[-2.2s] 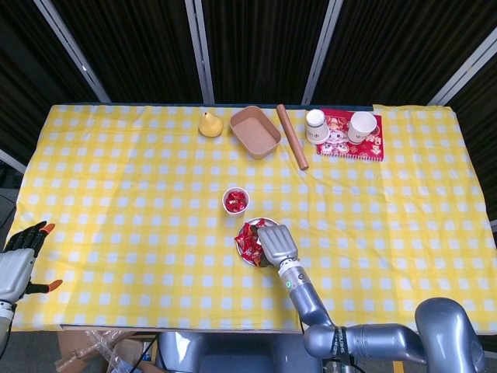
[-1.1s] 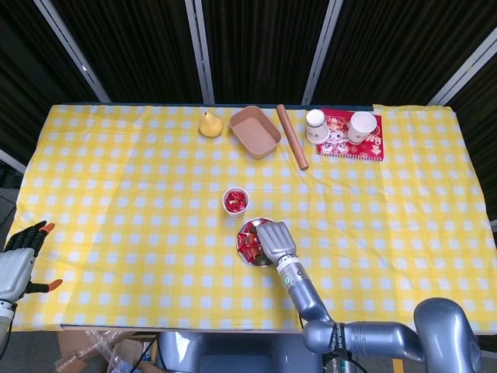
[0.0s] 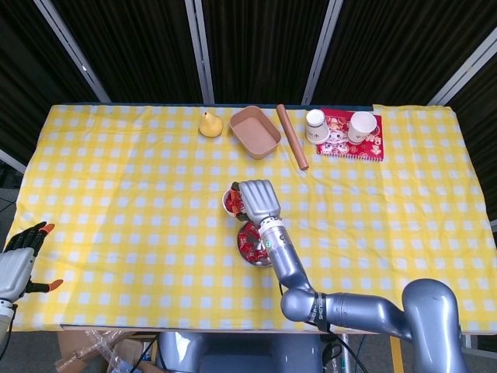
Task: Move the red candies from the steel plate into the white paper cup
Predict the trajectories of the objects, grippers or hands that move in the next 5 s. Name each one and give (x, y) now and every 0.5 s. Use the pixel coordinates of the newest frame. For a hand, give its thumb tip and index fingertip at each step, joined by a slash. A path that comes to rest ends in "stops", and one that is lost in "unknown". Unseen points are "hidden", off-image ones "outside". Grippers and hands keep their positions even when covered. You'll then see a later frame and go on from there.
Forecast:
red wrapped candy: (262, 254) (262, 254) (262, 254) (262, 254) (262, 254) (262, 254) (262, 254) (265, 251) (265, 251) (265, 250) (264, 243)
right robot hand: (235, 207)/(233, 197) (232, 206)/(229, 193) (235, 208)/(230, 185) (231, 221)/(225, 197) (248, 254)/(239, 231) (254, 257)/(246, 235) (260, 259)/(252, 239) (266, 254)/(263, 239) (267, 254)/(265, 240) (268, 252)/(266, 242) (266, 246)/(264, 238)

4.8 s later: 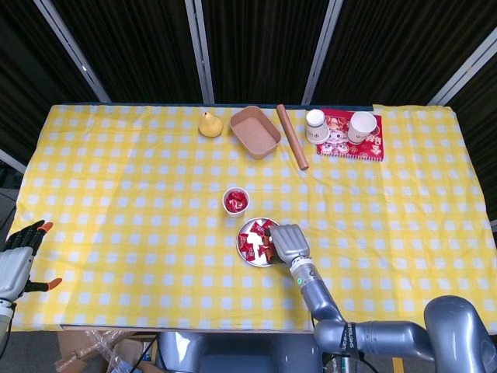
red wrapped candy: (266, 249) (262, 235) (250, 201) (243, 200) stops
right robot hand: (267, 251)/(266, 244) (263, 239)/(262, 230) (253, 205)/(252, 197) (245, 204)/(243, 195) (245, 206)/(241, 193) (253, 234)/(248, 219) (260, 255)/(255, 236) (259, 261)/(255, 242) (257, 262)/(252, 244) (253, 262)/(250, 247) (253, 258)/(249, 247)

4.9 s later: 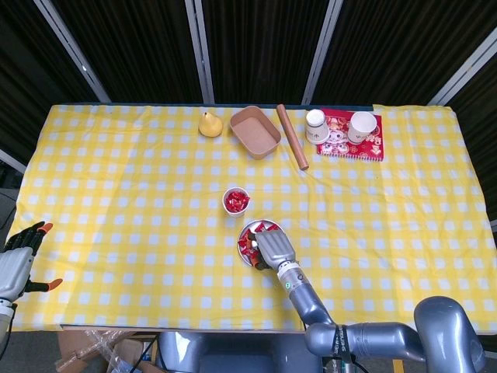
red wrapped candy: (250, 253) (250, 251) (246, 228) (235, 203) stops
right robot hand: (253, 259)/(249, 247) (252, 254)/(250, 246) (248, 233)/(245, 224) (237, 207)/(235, 197) (234, 205)/(231, 195) (234, 205)/(227, 183) (239, 216)/(230, 193) (254, 235)/(244, 213) (269, 246)/(263, 224) (270, 251)/(267, 222) (269, 244)/(266, 223)

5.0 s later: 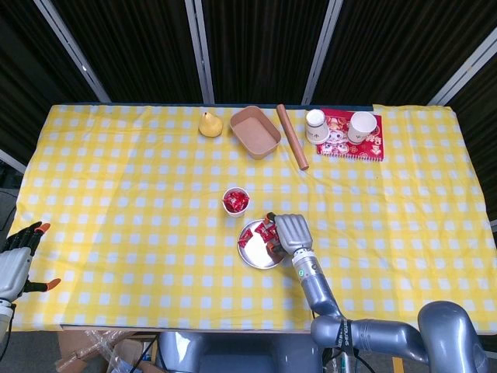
red wrapped candy: (274, 232) (275, 233) (277, 239) (276, 240) (267, 233) (255, 213) (245, 201) (229, 193) (221, 192) stops
right robot hand: (269, 244)/(266, 223) (272, 246)/(271, 227) (274, 246)/(274, 234) (273, 243)/(272, 235) (265, 235)/(263, 228) (252, 216)/(250, 209) (243, 205)/(242, 197) (238, 205)/(235, 193) (233, 209)/(229, 192) (238, 213)/(233, 194) (241, 217)/(234, 199)

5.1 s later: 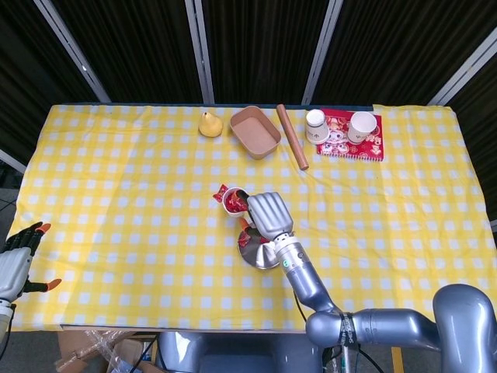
left robot hand: (61, 280)/(50, 225) (62, 281)/(52, 225) (61, 281)/(51, 225) (61, 279)/(50, 224) (59, 277)/(49, 222) (62, 272)/(53, 217) (74, 260)/(68, 205) (118, 207)/(121, 174) (171, 198)/(174, 173) (203, 201)/(206, 179) (218, 203)/(221, 183)
right robot hand: (241, 218)/(234, 200) (225, 211)/(217, 190) (213, 214)/(205, 194) (207, 208)/(197, 186) (234, 206)/(223, 178) (300, 217)/(292, 179) (359, 239)/(359, 195) (360, 237)/(363, 190) (369, 232)/(376, 182) (372, 230)/(382, 180) (372, 231)/(381, 181)

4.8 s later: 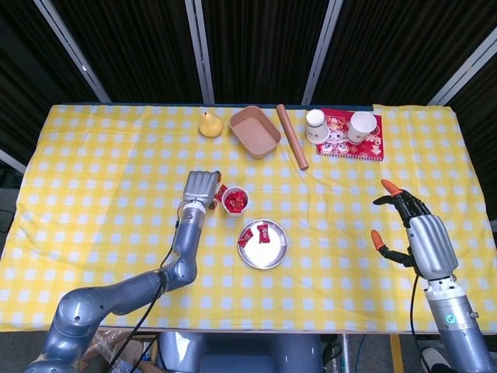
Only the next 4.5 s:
red wrapped candy: (221, 194) (222, 192) (217, 190) (211, 182) (225, 180) (231, 183) (229, 191) (226, 197) stops
left robot hand: (216, 202)/(219, 181) (221, 204)/(225, 186) (217, 197)/(220, 188) (211, 189)/(214, 180) (226, 186)/(228, 176) (232, 190)/(234, 180) (230, 202)/(234, 186) (233, 202)/(239, 180) (217, 194)/(227, 149) (102, 226)/(91, 170)
right robot hand: (373, 230)/(382, 180) (371, 232)/(381, 181) (373, 231)/(383, 180) (371, 232)/(381, 181) (371, 232)/(381, 180) (371, 232)/(382, 180) (371, 232)/(382, 181) (370, 233)/(381, 182) (373, 231)/(383, 180) (390, 232)/(399, 182)

